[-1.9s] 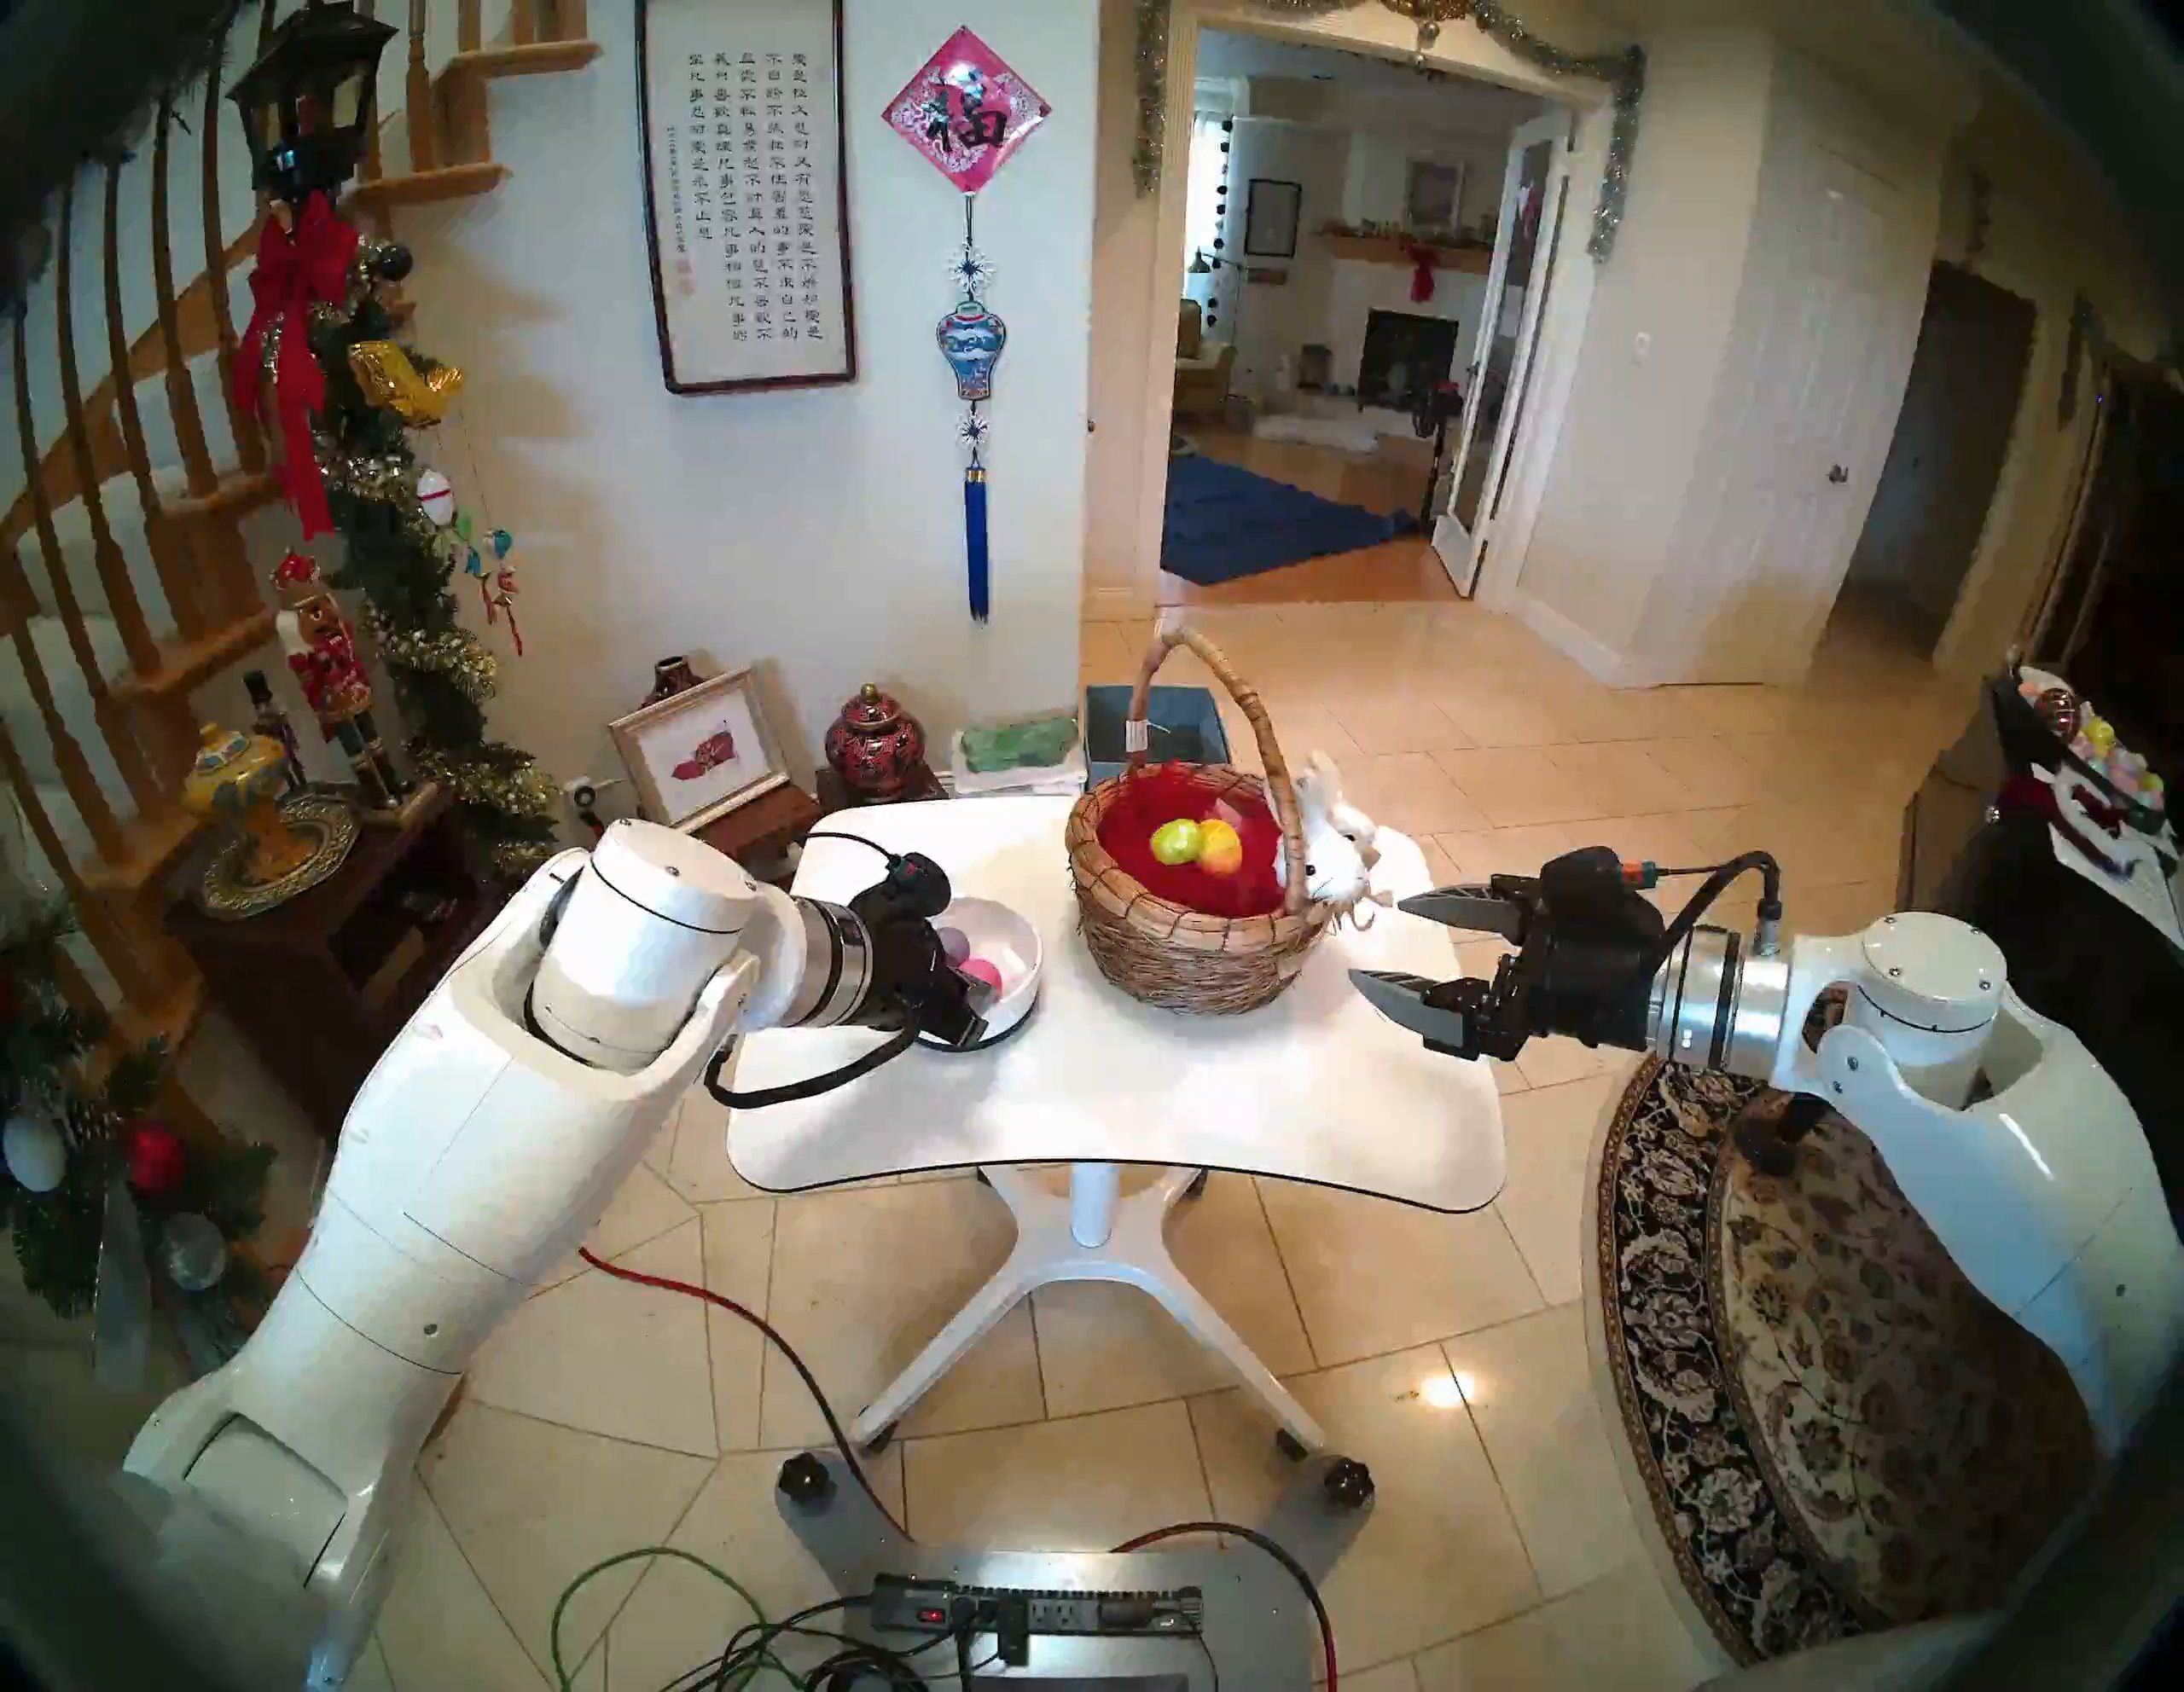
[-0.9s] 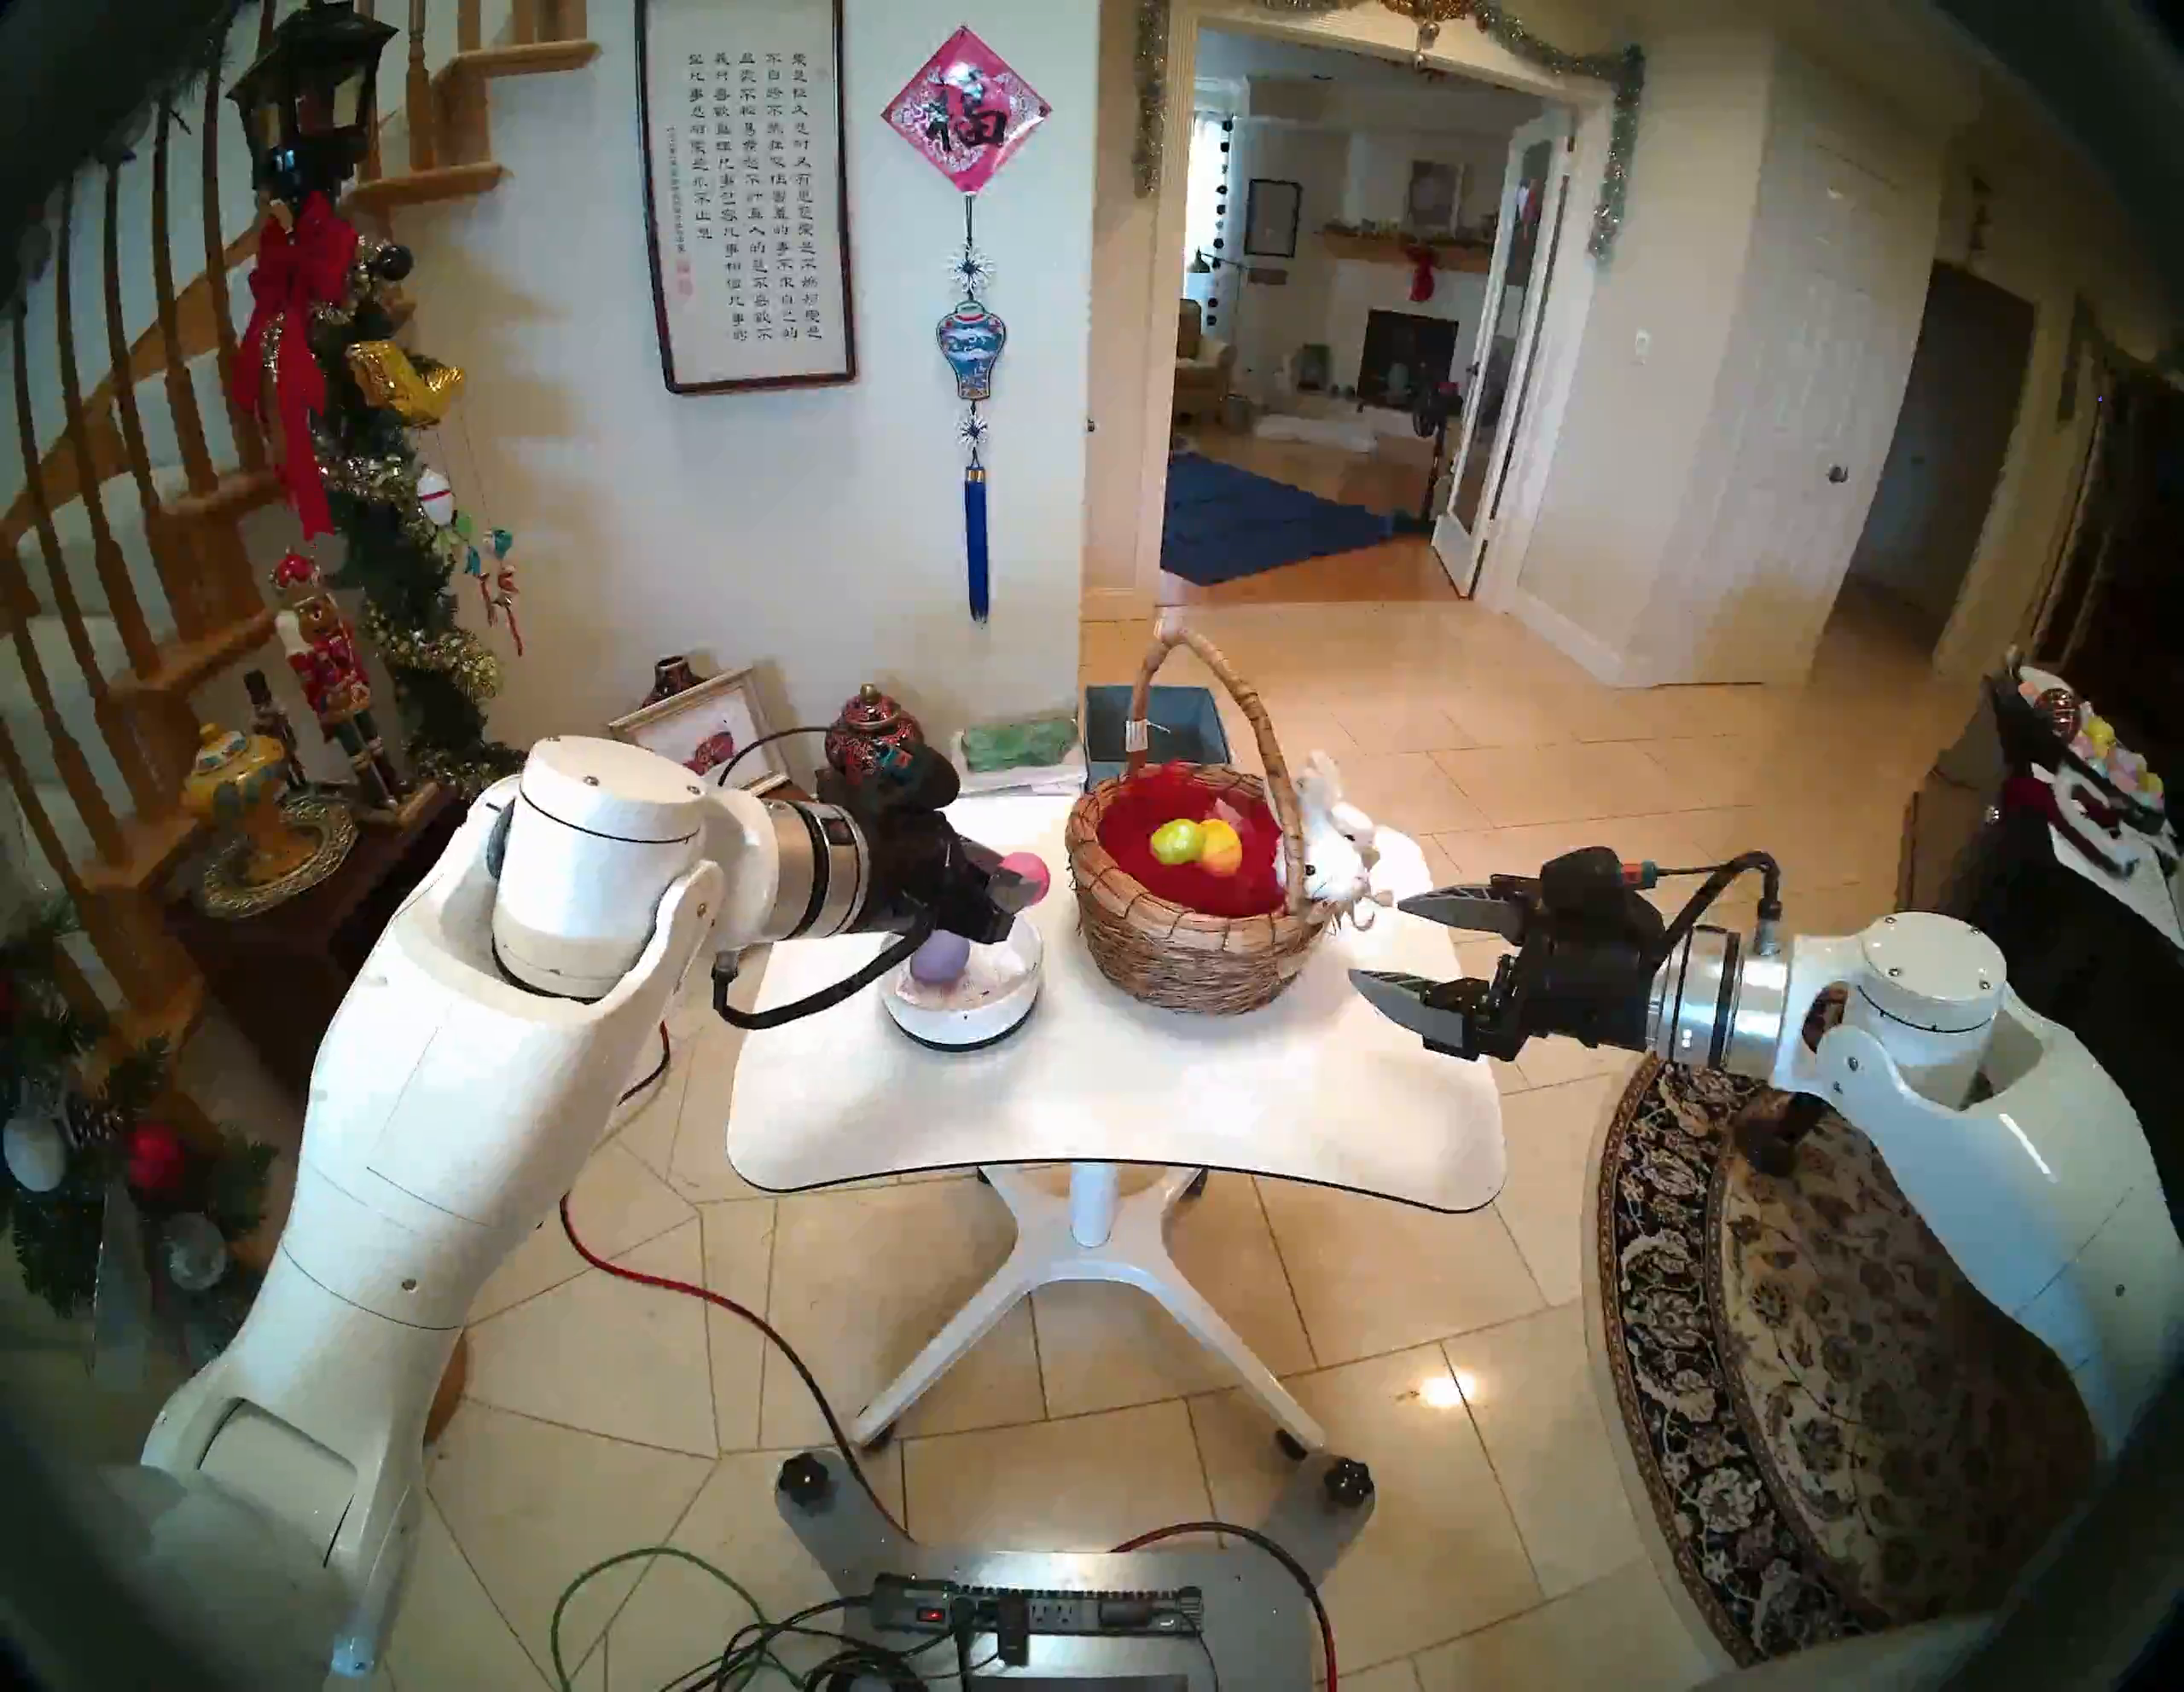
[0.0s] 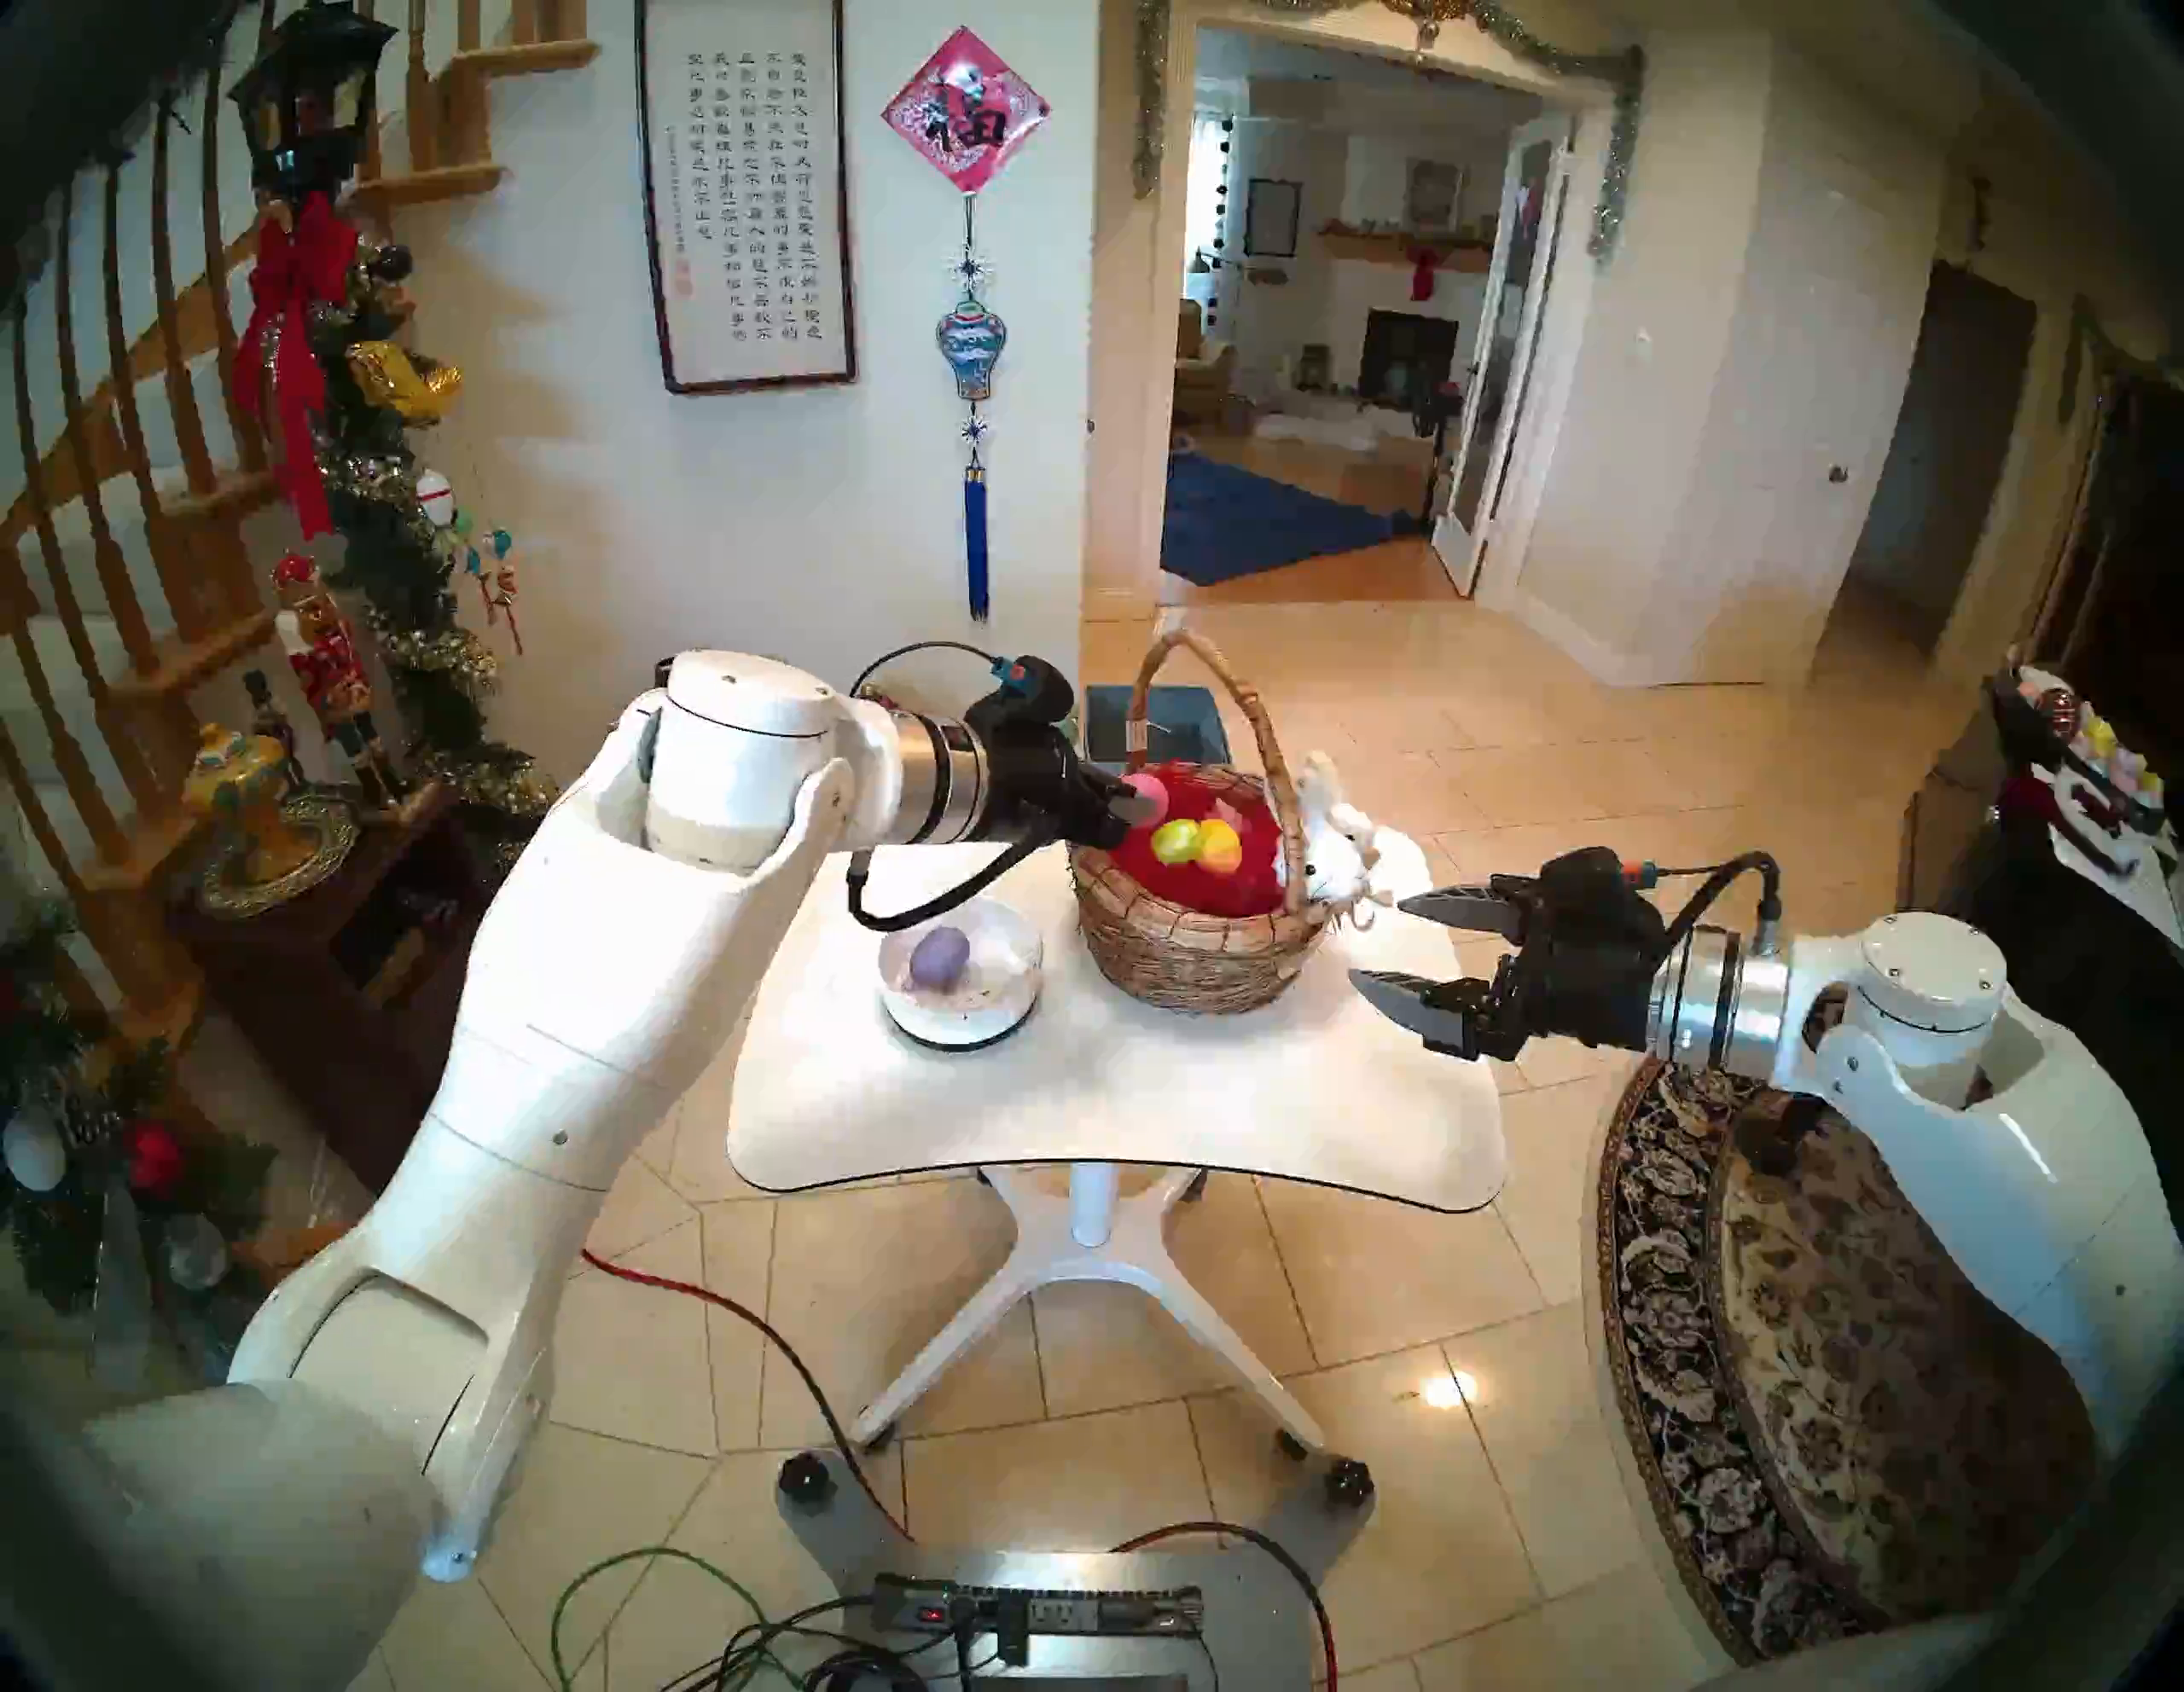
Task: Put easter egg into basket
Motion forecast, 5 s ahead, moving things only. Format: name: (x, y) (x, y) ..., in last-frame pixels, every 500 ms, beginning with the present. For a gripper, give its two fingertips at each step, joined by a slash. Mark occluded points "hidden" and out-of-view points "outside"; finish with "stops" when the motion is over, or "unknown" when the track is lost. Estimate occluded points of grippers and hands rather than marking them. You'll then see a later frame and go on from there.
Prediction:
robot's left gripper: (1084, 774)/(1120, 796) (1114, 768)/(1148, 788) (1117, 786)/(1152, 808) (1123, 768)/(1164, 794) (1084, 749)/(1135, 782) (974, 803)/(1024, 840) (899, 861)/(950, 905) (873, 901)/(937, 956) (887, 925)/(947, 973) (890, 909)/(950, 953) (895, 910)/(954, 954)

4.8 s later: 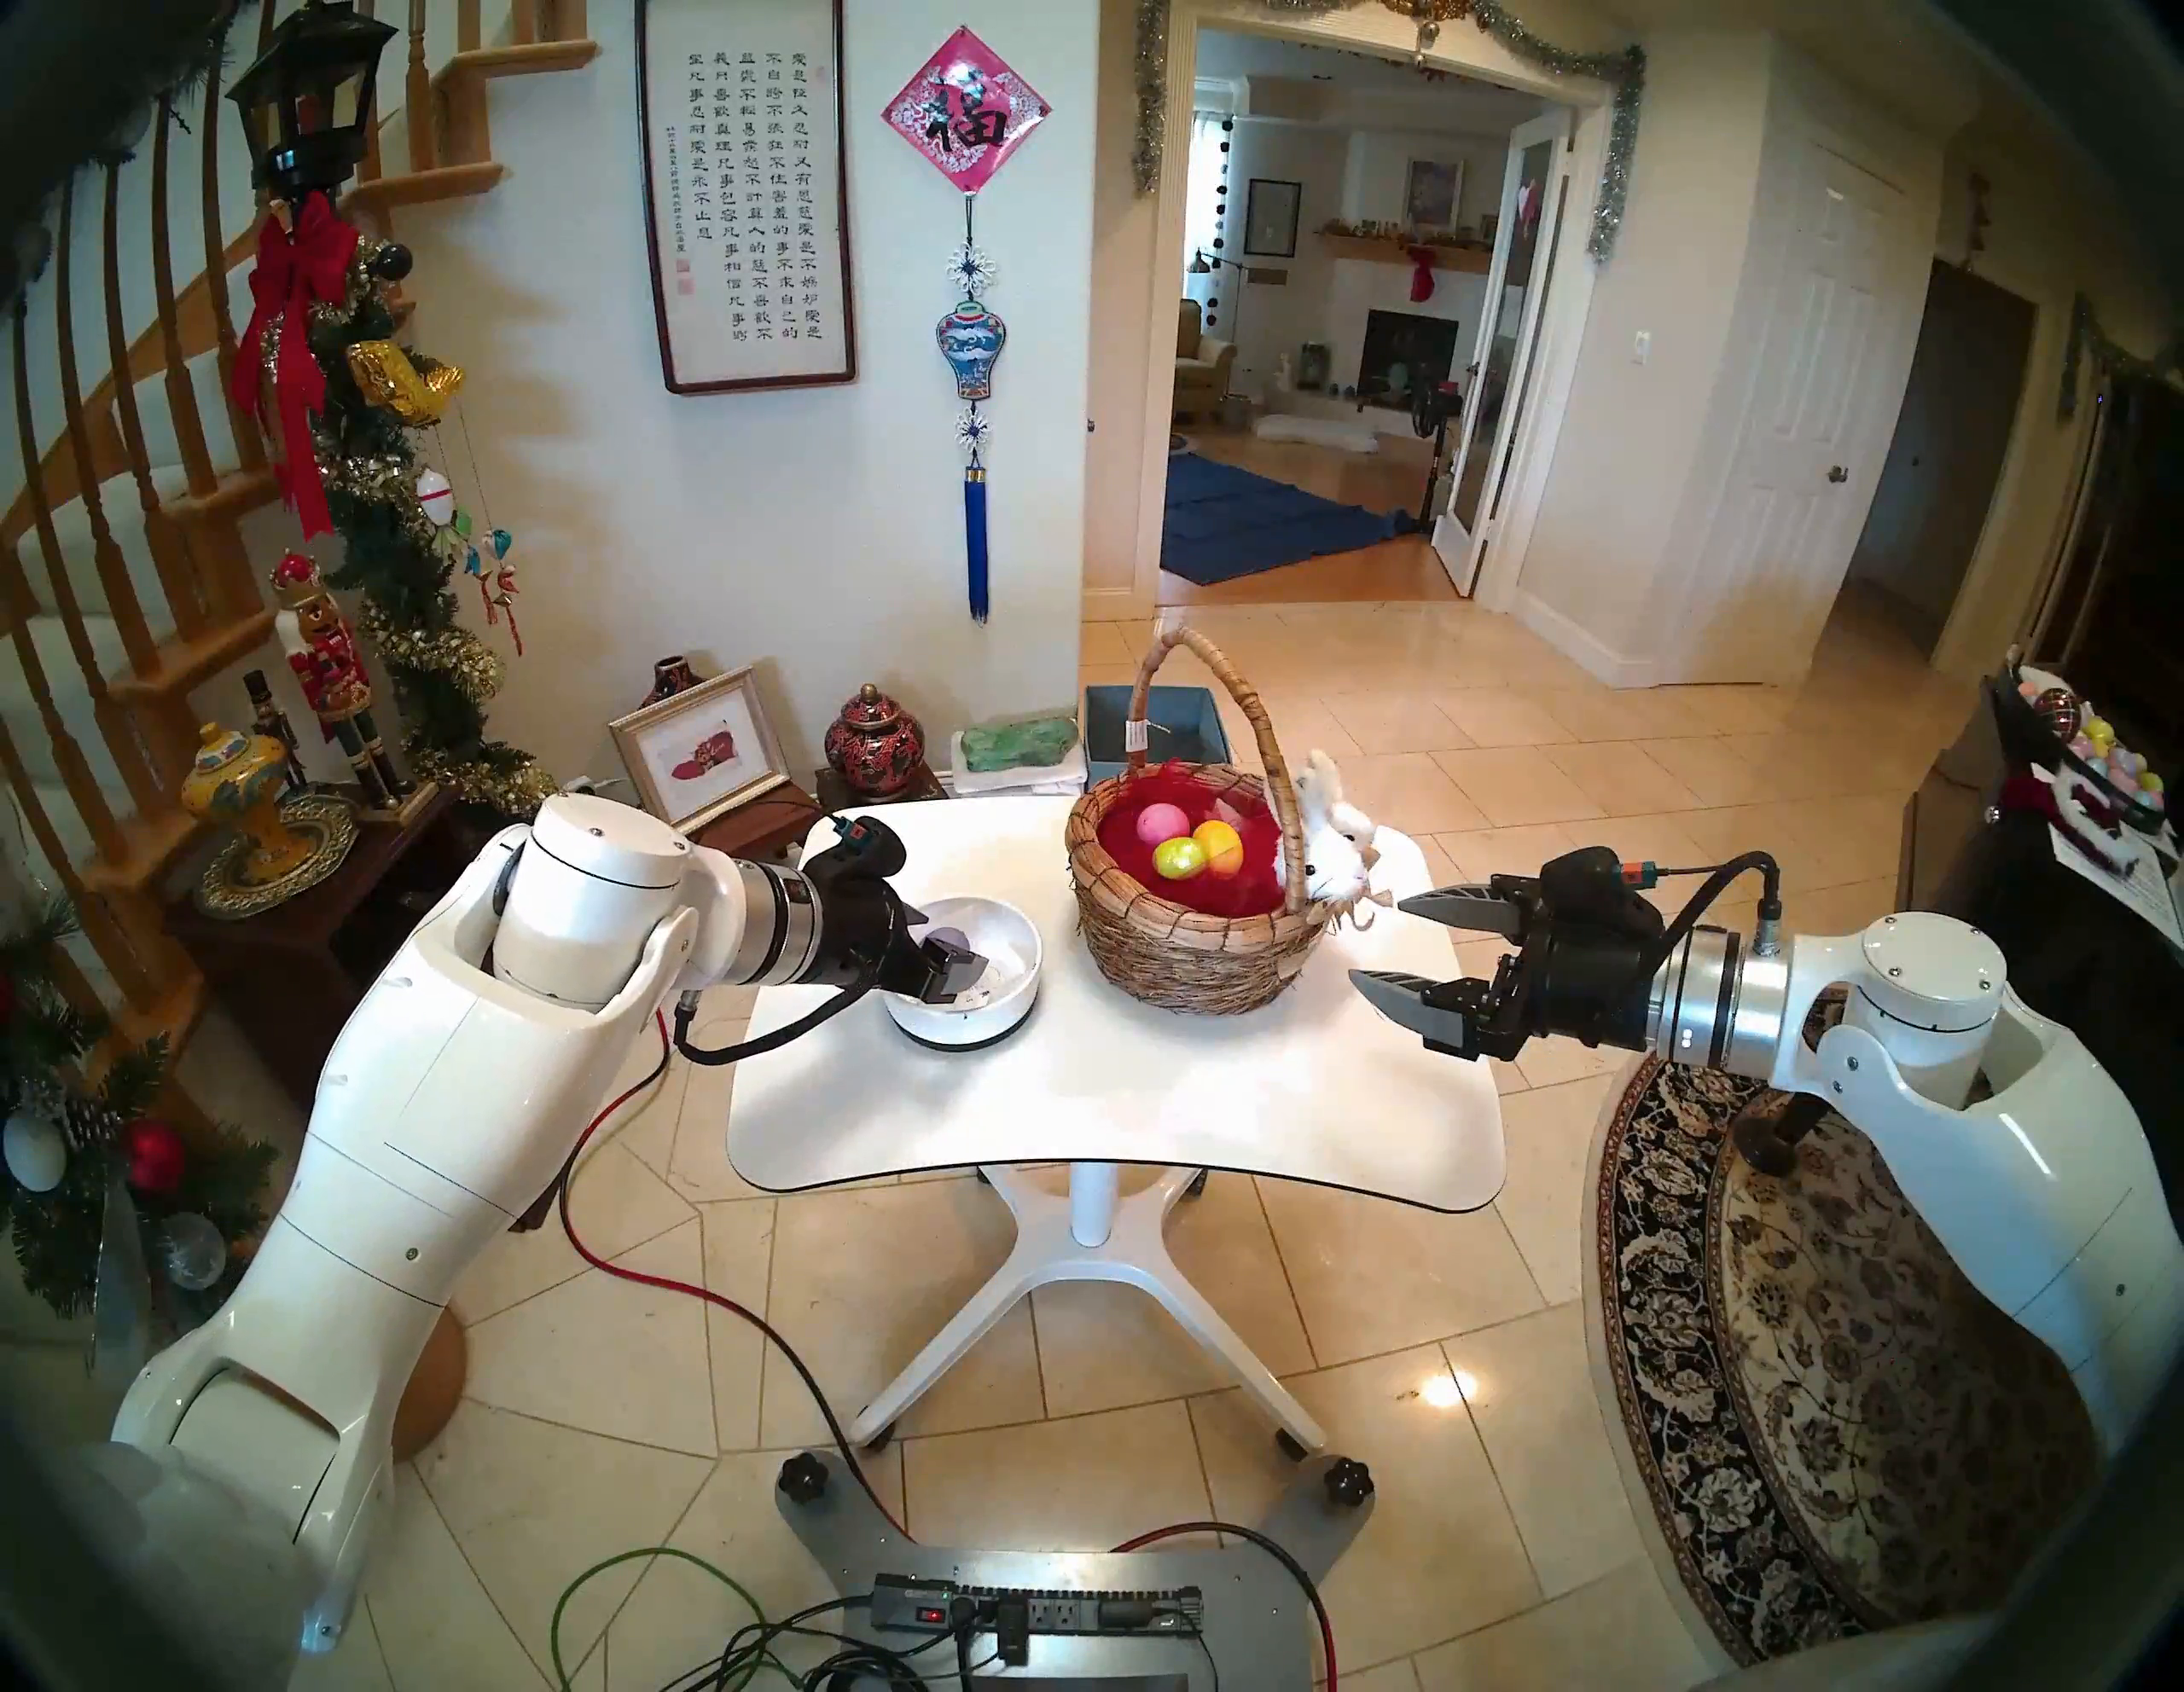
purple easter egg: (938, 955) (941, 955) (942, 956) (944, 957) (945, 958) (948, 942) (964, 907) (1007, 852) (1082, 806) (1138, 802) (1166, 793)
robot's left gripper: (894, 911)/(953, 954) (881, 909)/(938, 953) (883, 912)/(935, 954) (889, 921)/(940, 965) (891, 930)/(942, 973) (900, 928)/(933, 954) (904, 893)/(938, 919) (952, 831)/(986, 857) (1031, 787)/(1065, 813) (1092, 783)/(1126, 808) (1115, 772)/(1148, 795)

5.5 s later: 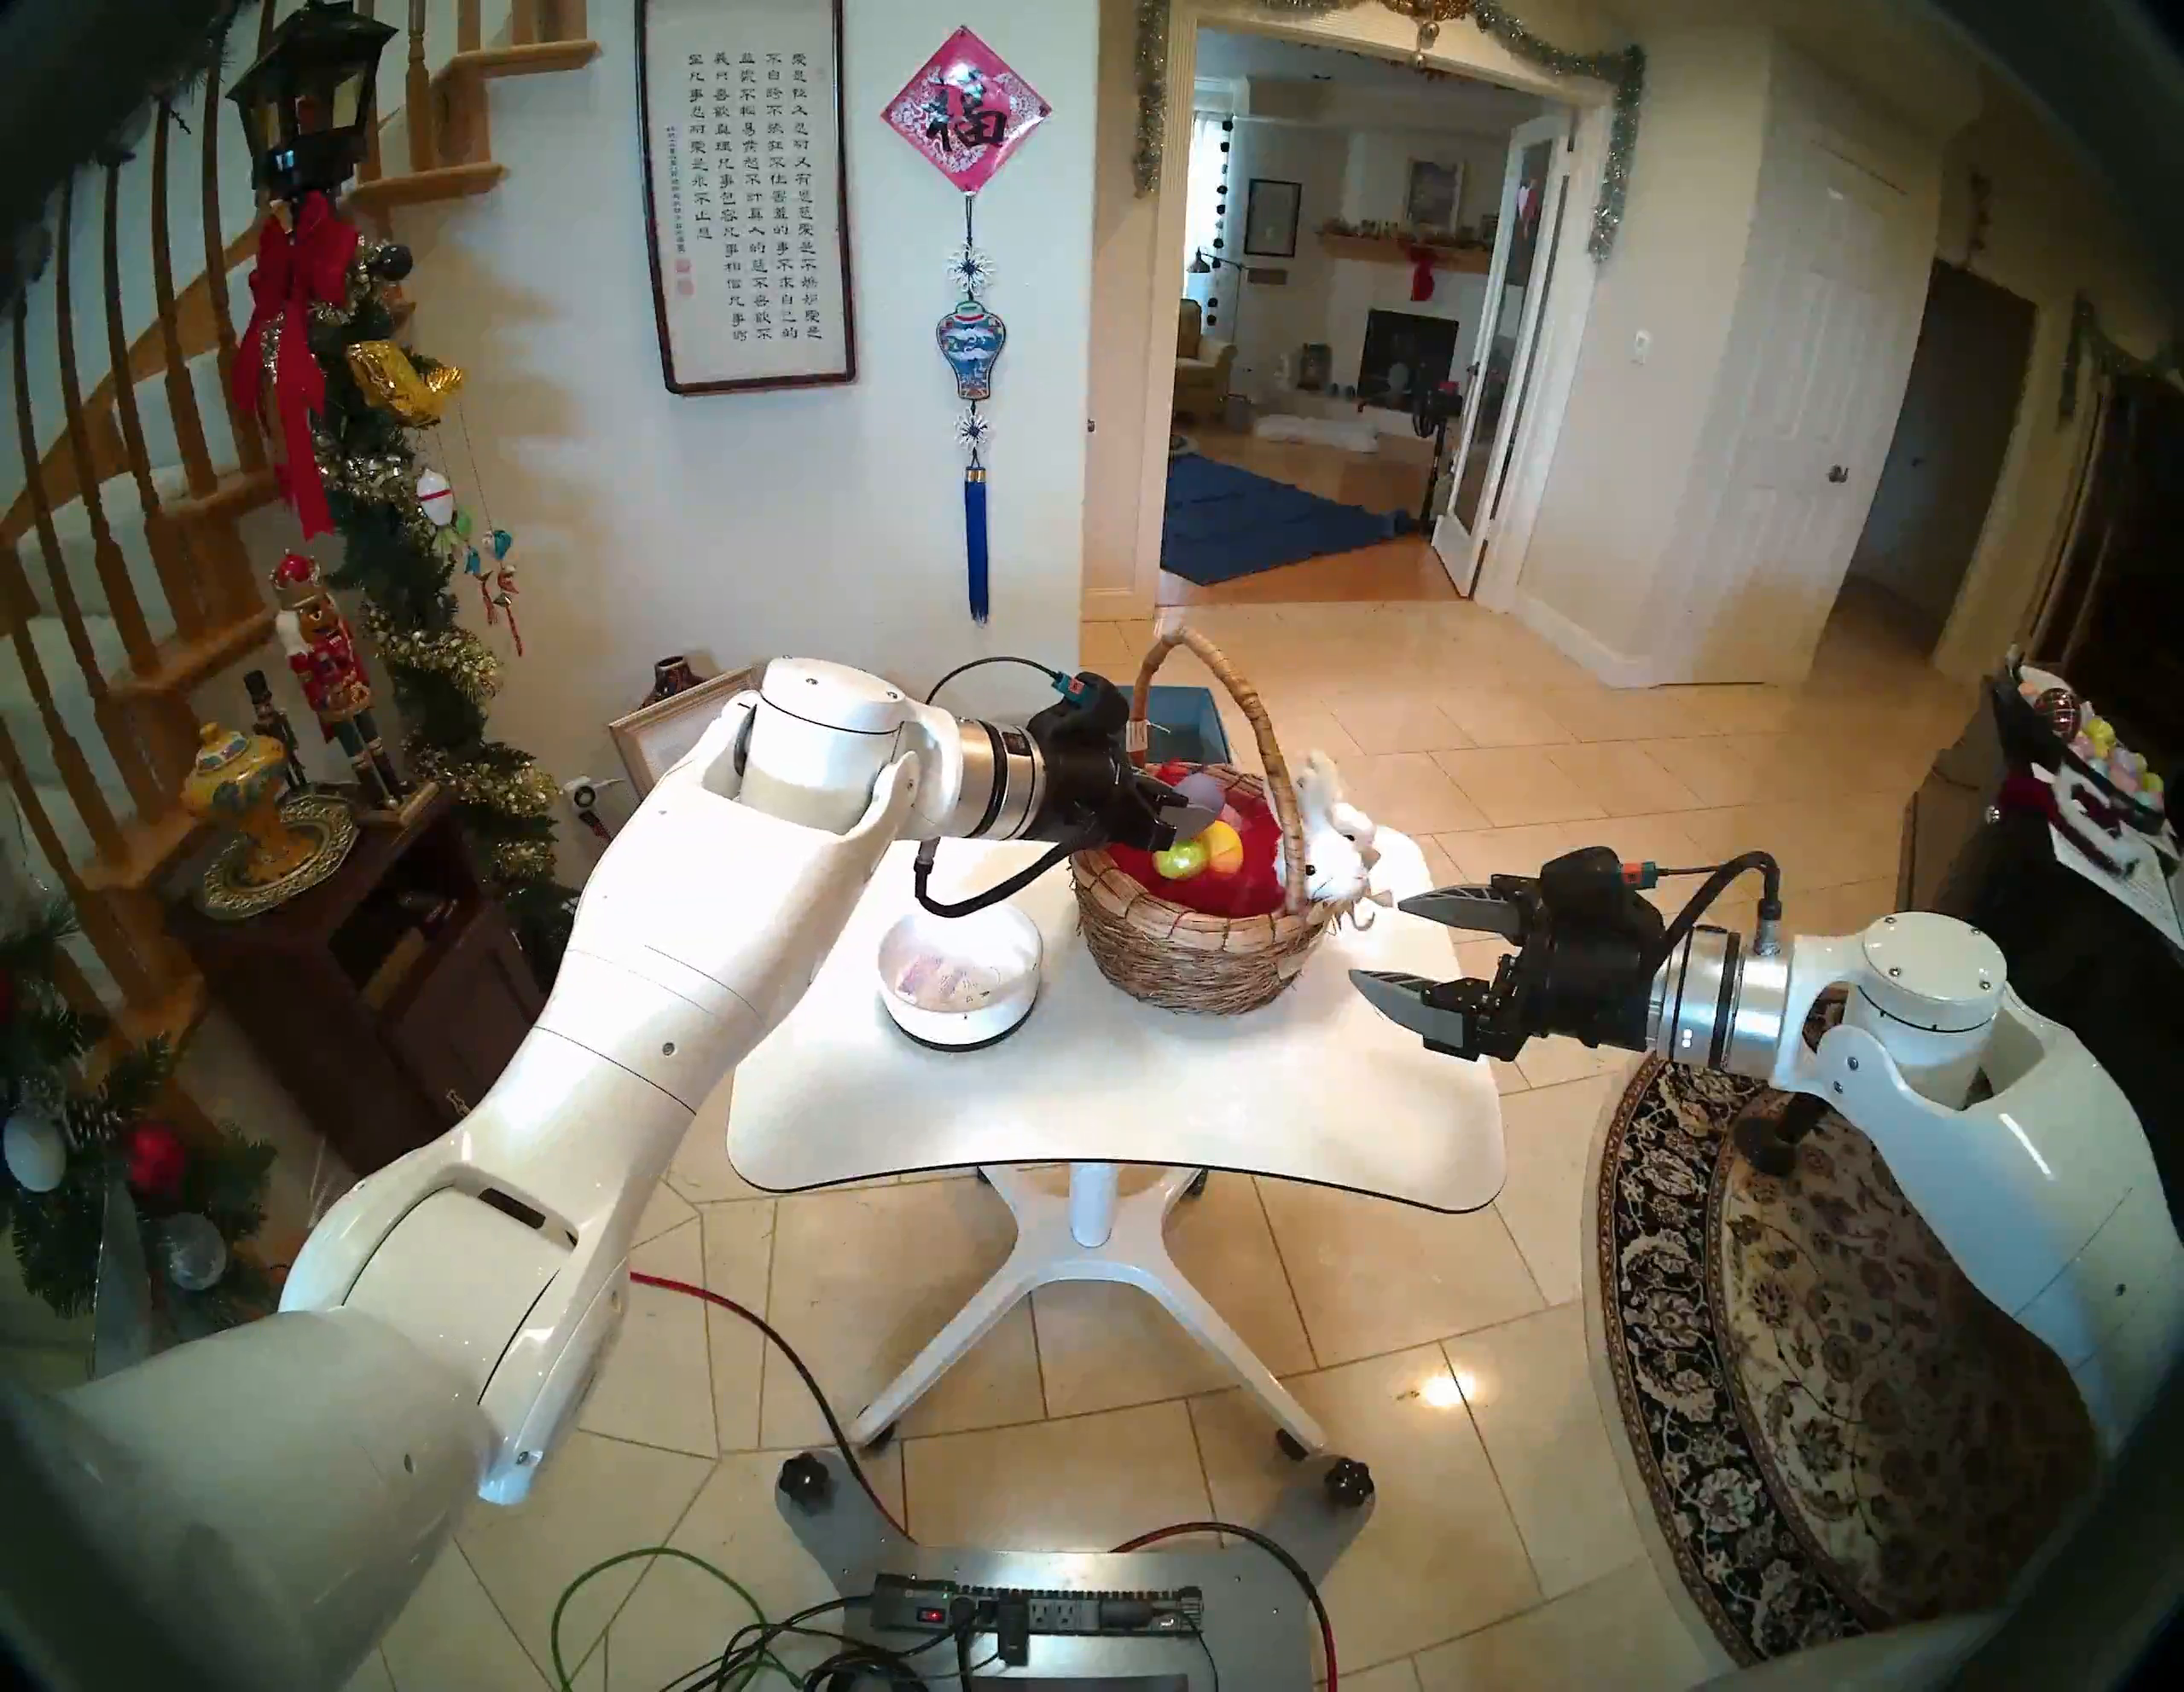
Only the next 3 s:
robot's left gripper: (1144, 784)/(1177, 805) (1154, 798)/(1188, 816) (1160, 794)/(1198, 815) (1139, 767)/(1204, 802) (1098, 752)/(1161, 790) (970, 771)/(1027, 818) (886, 817)/(935, 870)

